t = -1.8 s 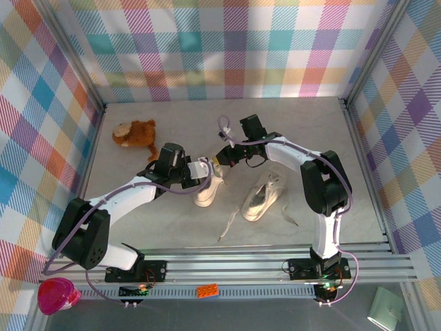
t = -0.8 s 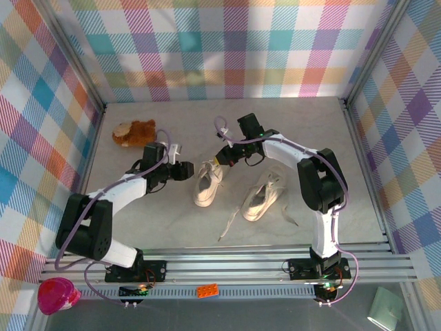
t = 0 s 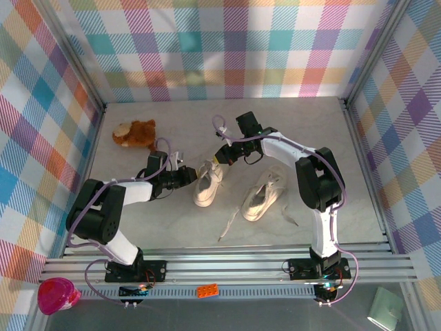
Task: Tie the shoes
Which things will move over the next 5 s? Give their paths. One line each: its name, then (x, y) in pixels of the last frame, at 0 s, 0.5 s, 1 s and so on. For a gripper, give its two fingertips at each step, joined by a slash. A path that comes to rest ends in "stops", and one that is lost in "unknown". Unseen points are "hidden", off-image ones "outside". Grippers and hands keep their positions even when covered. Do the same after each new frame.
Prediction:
robot's left gripper: (196, 175)/(198, 174) (198, 171)/(198, 171) (211, 179)/(211, 179) (201, 170)/(212, 175) (175, 153)/(189, 154) (196, 153)/(207, 153) (194, 149)/(204, 148) (200, 152)/(208, 150) (204, 156)/(210, 154) (207, 157)/(207, 157) (200, 144)/(200, 144)
robot's right gripper: (214, 160)/(214, 160) (209, 157)/(209, 156) (206, 154)/(206, 154) (205, 154)/(211, 149) (216, 169)/(226, 165) (208, 188)/(220, 183) (211, 184)/(212, 183) (215, 188)/(215, 188) (215, 188)/(215, 188) (215, 187)/(216, 187) (221, 185)/(221, 185)

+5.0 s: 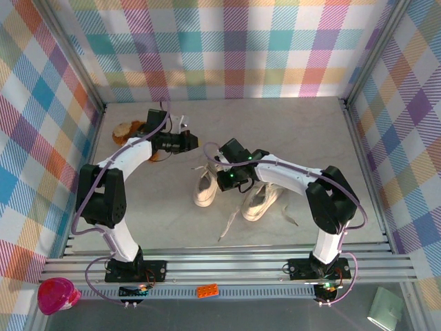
robot's left gripper: (200, 144)/(200, 144) (199, 153)/(206, 150) (209, 158)/(215, 156) (211, 159)/(211, 159) (204, 149)/(204, 149) (198, 158)/(198, 158) (196, 158)/(196, 158) (194, 163)/(194, 163) (190, 165)/(191, 165) (182, 172)/(186, 170) (190, 183)/(197, 182)
robot's right gripper: (221, 185)/(221, 185) (220, 187)/(220, 187) (219, 188)/(219, 187) (219, 187)/(219, 187) (221, 187)/(221, 187) (226, 189)/(226, 189) (225, 189)/(225, 189) (229, 187)/(229, 187) (232, 186)/(233, 186) (221, 179)/(226, 177) (220, 177)/(228, 174)

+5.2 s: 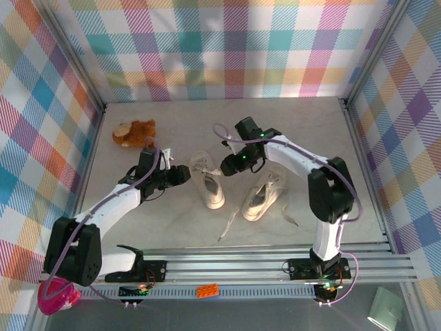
robot's left gripper: (182, 175)/(190, 173) (184, 171)/(191, 167) (189, 170)/(195, 165) (192, 170)/(198, 165) (196, 166)/(199, 162) (195, 165)/(195, 165) (186, 175)/(187, 175) (184, 181)/(185, 181) (177, 170)/(186, 165) (191, 158)/(200, 153) (200, 164)/(209, 159)
robot's right gripper: (224, 172)/(234, 168) (216, 174)/(224, 170) (209, 175)/(216, 172) (213, 173)/(213, 173) (214, 173)/(215, 173) (221, 170)/(221, 170) (219, 164)/(220, 164) (222, 172)/(224, 171) (228, 168)/(236, 164) (222, 175)/(230, 174) (219, 178)/(227, 178)

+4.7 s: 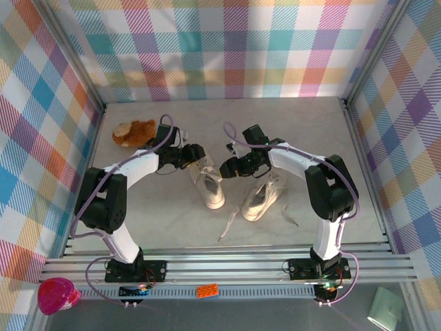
robot's left gripper: (196, 161)/(205, 155) (204, 163)/(208, 160) (204, 158)/(204, 158) (196, 161)/(196, 161) (193, 168)/(194, 168) (188, 175)/(188, 175) (185, 175)/(185, 175) (184, 179)/(184, 179) (176, 160)/(184, 156) (194, 161)/(202, 159) (198, 156)/(207, 159)
robot's right gripper: (220, 176)/(229, 175) (217, 181)/(225, 180) (221, 180)/(221, 180) (222, 179)/(223, 179) (225, 165)/(225, 165) (232, 172)/(232, 172) (233, 175)/(233, 175) (233, 175)/(234, 175) (229, 162)/(236, 160) (211, 174)/(216, 171) (215, 172)/(215, 172)

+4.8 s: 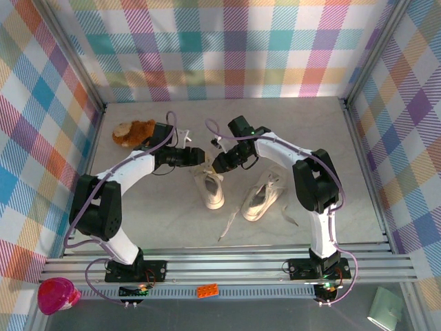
robot's left gripper: (198, 160)/(206, 159) (199, 154)/(205, 163) (201, 156)/(206, 166) (202, 157)/(205, 167) (202, 161)/(205, 171) (205, 167)/(206, 170) (206, 169)/(206, 171) (206, 169)/(206, 171) (203, 166)/(206, 174) (191, 164)/(195, 170) (190, 172)/(194, 179)
robot's right gripper: (213, 172)/(215, 171) (214, 173)/(218, 171) (211, 175)/(215, 173) (213, 176)/(216, 174) (214, 174)/(215, 174) (215, 174)/(216, 174) (216, 171)/(217, 171) (224, 168)/(224, 167) (228, 168)/(231, 166) (222, 160)/(229, 156) (203, 162)/(209, 159)

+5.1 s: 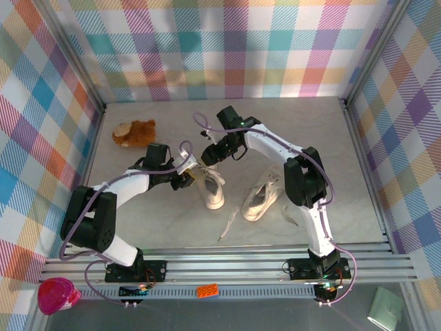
robot's left gripper: (190, 171)/(194, 178) (196, 174)/(198, 178) (194, 174)/(194, 175) (190, 177)/(191, 177) (185, 182)/(185, 182) (178, 186)/(182, 192) (170, 164)/(181, 169) (178, 168)/(188, 164) (188, 167)/(196, 160) (197, 166)/(202, 161) (197, 162)/(198, 162)
robot's right gripper: (203, 163)/(209, 160) (203, 165)/(209, 161) (203, 165)/(208, 162) (202, 168)/(207, 165) (204, 170)/(208, 167) (205, 172)/(210, 168) (223, 157)/(232, 154) (220, 178)/(228, 177) (217, 181)/(224, 180) (215, 180)/(218, 180) (220, 176)/(221, 176)

